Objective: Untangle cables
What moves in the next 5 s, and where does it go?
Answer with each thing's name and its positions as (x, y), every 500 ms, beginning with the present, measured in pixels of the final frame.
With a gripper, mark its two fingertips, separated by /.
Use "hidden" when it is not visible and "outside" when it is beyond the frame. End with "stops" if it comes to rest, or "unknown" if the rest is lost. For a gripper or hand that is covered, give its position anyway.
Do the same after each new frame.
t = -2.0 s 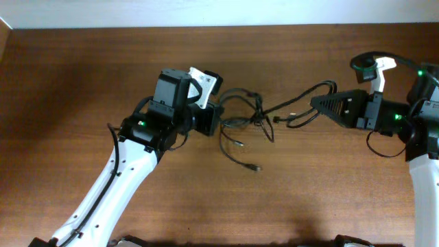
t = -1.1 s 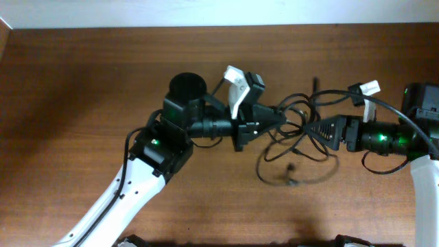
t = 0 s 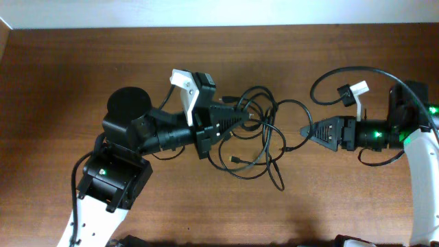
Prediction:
black cable: (276, 135) (283, 131) (291, 127) (233, 115) (221, 115) (243, 127) (264, 143) (265, 151) (269, 153) (304, 140) (338, 142)
long black cable: (250, 133) (264, 121) (278, 108) (211, 90) (193, 93) (222, 112) (254, 135) (243, 140) (230, 138) (212, 134) (210, 131)
short black cable: (255, 133) (267, 118) (280, 104) (216, 92) (195, 99) (217, 111) (242, 124) (229, 128) (220, 130) (205, 135) (201, 134)
robot's left gripper: (247, 113)/(247, 113) (246, 89)/(246, 89) (271, 90)/(271, 90) (179, 58)/(179, 58) (168, 66)/(168, 66) (214, 96)/(214, 96) (254, 133)/(254, 133) (261, 121)/(261, 121) (210, 113)/(210, 113) (170, 116)/(170, 116) (174, 109)/(174, 109)
robot's right gripper: (302, 131)/(310, 129) (281, 148)/(285, 141) (312, 140)/(314, 141) (329, 139)/(334, 141) (318, 139)/(327, 140) (280, 138)/(286, 135) (269, 141)/(275, 134) (270, 141)/(274, 134) (272, 137)/(273, 137) (374, 113)/(374, 113) (386, 116)/(386, 116)

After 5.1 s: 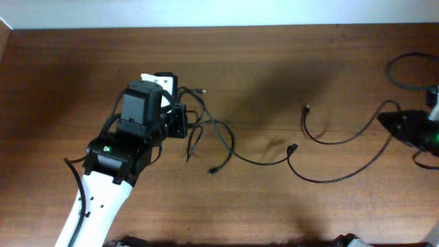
black cable: (343, 143) (322, 145) (311, 146) (306, 146) stops
long black cable: (209, 130) (213, 84) (225, 89) (244, 129) (256, 151) (254, 156) (252, 157) (253, 159) (261, 165) (277, 148) (282, 146)
robot's left gripper: (181, 108)/(181, 108) (182, 42)/(182, 42) (233, 80)/(233, 80) (233, 131)/(233, 131) (240, 143)/(240, 143) (236, 133)/(236, 133) (237, 129)/(237, 129) (241, 150)/(241, 150) (253, 146)/(253, 146) (265, 133)/(265, 133) (267, 161)/(267, 161)
robot's right gripper: (376, 116)/(376, 116) (338, 126)/(338, 126) (336, 120)/(340, 121) (295, 136)/(306, 129) (284, 132)/(291, 123) (269, 144)/(275, 132) (268, 145)/(274, 133) (266, 137)/(270, 121) (267, 138)/(270, 124) (271, 124)/(273, 120) (317, 97)/(333, 96)

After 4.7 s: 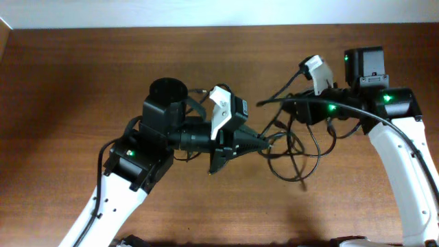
long black cable: (285, 142) (280, 149) (264, 144) (254, 126) (262, 125) (261, 130) (263, 134) (262, 135) (262, 134) (259, 134) (253, 136)
robot's left gripper: (268, 144)/(268, 144) (259, 154)/(259, 154) (253, 131)/(253, 131) (247, 108)/(247, 108) (264, 110)/(264, 110) (250, 111)/(250, 111) (259, 120)/(259, 120) (259, 120)/(259, 120) (256, 116)/(256, 116) (259, 120)/(259, 120) (263, 123)/(263, 123)
robot's right gripper: (284, 105)/(295, 100) (331, 98)/(347, 99) (306, 112)/(316, 109) (288, 132)/(295, 123) (272, 151)/(278, 131) (275, 138)/(275, 137) (277, 134)/(278, 133) (278, 151)/(281, 142) (279, 125)/(279, 125) (264, 124)/(265, 123) (253, 122)/(255, 120)

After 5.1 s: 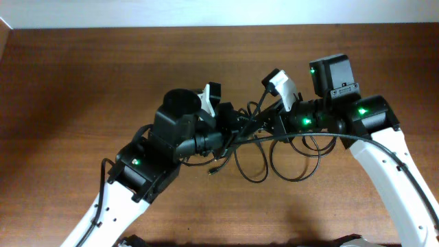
long black cable: (252, 136) (235, 124) (237, 115) (236, 110) (238, 105) (243, 99) (234, 104) (217, 114) (232, 115) (241, 139) (241, 153)
robot's left gripper: (261, 122)/(261, 122) (251, 102)/(251, 102) (251, 96)/(251, 96) (242, 93)/(242, 93) (255, 116)/(255, 116) (233, 96)/(233, 96) (226, 113)/(226, 113) (205, 114)/(205, 114) (223, 103)/(223, 103) (243, 125)/(243, 125) (229, 122)/(249, 133)
robot's right gripper: (252, 122)/(254, 120) (244, 125)/(248, 115) (241, 104)/(248, 94) (237, 99)/(242, 88) (245, 93)/(249, 83) (251, 108)/(249, 96) (247, 100)/(247, 100) (250, 106)/(250, 105) (257, 112)/(266, 108) (257, 108)/(266, 104) (285, 111)/(306, 112)

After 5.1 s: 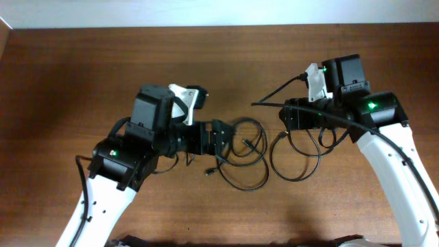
black cable: (303, 146) (303, 146) (303, 146) (303, 146) (303, 146) (303, 146) (303, 146) (303, 146) (303, 146) (303, 146) (311, 124)
long black cable: (242, 152) (242, 152) (242, 152) (240, 153) (279, 117) (371, 95) (431, 130) (428, 134) (430, 137) hidden (427, 137)
robot's left gripper: (208, 125)/(237, 131) (145, 128)/(183, 124) stops
robot's right gripper: (282, 115)/(306, 113) (258, 120)/(277, 116) (248, 132)/(268, 128) (256, 145)/(256, 145) (276, 108)/(276, 108) outside outside outside (423, 125)/outside (293, 116)/(318, 111) (303, 130)/(303, 130)

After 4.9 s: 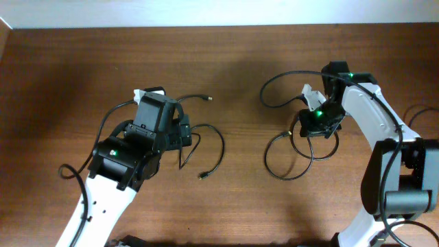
black cable: (302, 145) (347, 40) (400, 69) (414, 85) hidden (416, 88) stops
short black cable: (198, 137) (198, 137) (198, 137) (198, 137) (198, 137) (198, 137) (199, 141) (308, 76) (346, 67) (368, 71) (381, 74)
robot's right gripper: (302, 135)/(303, 135) (370, 5)/(370, 5) outside outside (310, 59)/(340, 72) (189, 128)/(215, 142) (192, 146)/(192, 146) (301, 37)/(301, 37) (409, 32)/(409, 32) (379, 60)/(399, 84) (310, 72)/(338, 74)

